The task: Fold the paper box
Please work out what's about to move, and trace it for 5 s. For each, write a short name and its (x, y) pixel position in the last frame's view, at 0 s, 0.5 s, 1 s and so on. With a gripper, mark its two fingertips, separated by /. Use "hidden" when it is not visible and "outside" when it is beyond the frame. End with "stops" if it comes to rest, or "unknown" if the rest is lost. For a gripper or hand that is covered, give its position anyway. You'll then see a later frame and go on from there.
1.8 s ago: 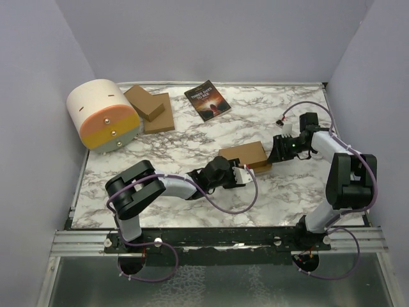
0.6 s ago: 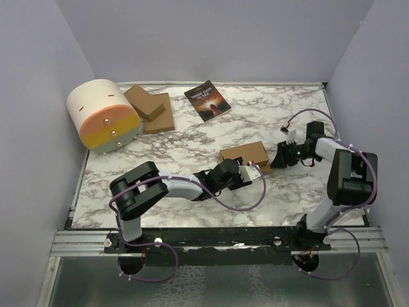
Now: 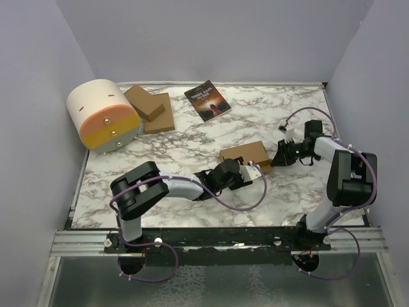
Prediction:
robot's right gripper: (271, 164)/(272, 164) (272, 166)/(273, 165) (273, 169)/(274, 168) (274, 167)/(275, 167) (272, 158)/(273, 157) stops

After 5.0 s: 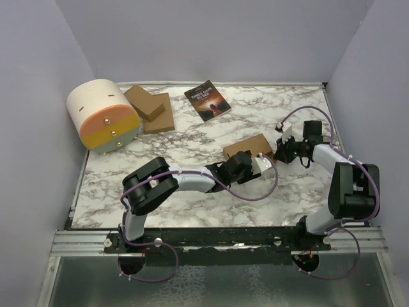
robot's left gripper: (243, 161)/(248, 172) (244, 160)/(249, 171) (244, 160)/(248, 171) (244, 159)/(249, 171) (244, 159)/(248, 170) (244, 159)/(248, 169) (244, 159)/(248, 169) (243, 157)/(249, 169) (237, 158)/(244, 170) (227, 143)/(238, 156) (229, 133)/(240, 143)
robot's right gripper: (273, 157)/(274, 156) (273, 154)/(274, 153) (271, 151)/(272, 150) (271, 150)/(272, 149) (271, 150)/(272, 149) (271, 150)/(271, 149) (269, 148)/(270, 147) (268, 151)/(270, 148) (267, 149)/(270, 147) (269, 149)/(274, 146) (273, 146)/(277, 144)

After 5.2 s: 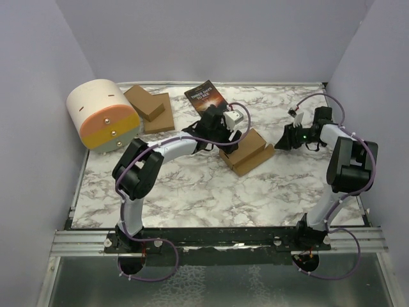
robot's right gripper: (275, 147)/(279, 145) (271, 151)/(273, 151) (268, 149)/(269, 149) (266, 151)/(267, 150) (266, 152)/(266, 151) (264, 153)/(265, 152) (264, 154)/(265, 153) (264, 155)/(265, 154) (263, 153)/(264, 152) (263, 149)/(263, 148) (262, 146)/(263, 145)

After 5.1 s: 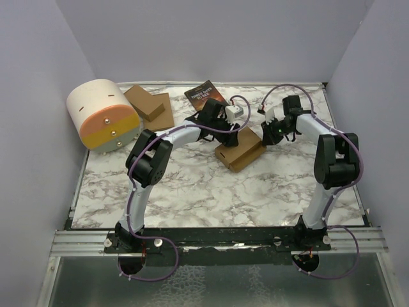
robot's left gripper: (231, 138)/(237, 144) (231, 138)/(238, 145) (231, 139)/(237, 144) (230, 139)/(237, 144) (230, 139)/(238, 145) (231, 142)/(238, 146) (231, 144)/(238, 147) (226, 144)/(236, 148) (215, 135)/(226, 140) (217, 155)/(225, 157) (226, 160)/(232, 162)
robot's right gripper: (262, 144)/(262, 144) (260, 144)/(262, 143) (264, 144)/(268, 141) (271, 150)/(272, 149) (266, 156)/(267, 156) (262, 145)/(263, 145) (255, 140)/(256, 140) (258, 144)/(259, 143) (255, 154)/(257, 148) (253, 170)/(253, 167) (248, 174)/(248, 171)

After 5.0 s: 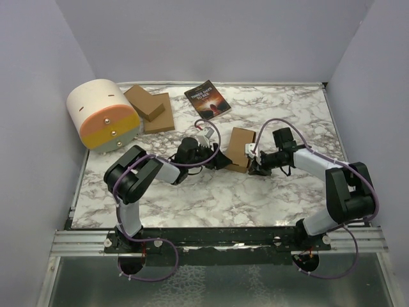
robot's left gripper: (226, 160)/(232, 162) (234, 164)/(239, 166) (224, 157)/(232, 159) (234, 156)/(240, 158) (228, 155)/(237, 159) (232, 124)/(243, 129) (240, 133)/(246, 135) (240, 134)/(247, 136) (226, 129)/(237, 133) (209, 147)/(219, 150) (220, 153)/(229, 154)
robot's right gripper: (249, 173)/(249, 171) (245, 174)/(245, 173) (262, 166)/(262, 165) (255, 168)/(255, 167) (266, 164)/(267, 163) (267, 141)/(268, 139) (260, 142)/(261, 140) (261, 144)/(261, 142) (264, 151)/(270, 139) (261, 150)/(267, 148) (255, 151)/(260, 153)

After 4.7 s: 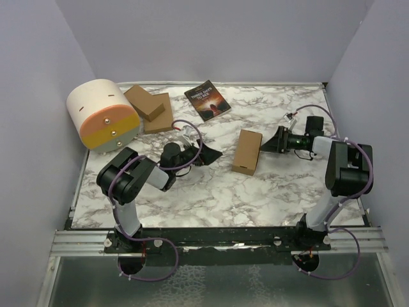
brown paper box: (247, 152) (247, 152) (247, 151) (249, 151) (253, 150) (257, 150) (261, 150) (266, 150) (270, 150) stops
robot's left gripper: (213, 153)/(222, 153) (219, 155)/(229, 155) (219, 158)/(230, 156) (229, 155)/(237, 153) (235, 153)/(238, 152) (245, 151)/(248, 152) (253, 150)/(255, 150) (262, 145)/(264, 146) (265, 143)/(267, 144) (244, 141)/(252, 146) (209, 148)/(220, 151)
robot's right gripper: (260, 148)/(265, 149) (255, 152)/(258, 154) (258, 153)/(259, 154) (261, 153)/(261, 155) (263, 156)/(263, 158) (270, 149)/(272, 149) (264, 152)/(265, 152) (269, 152)/(270, 152) (288, 141)/(289, 141) (284, 139)/(285, 138) (285, 135)/(286, 134)

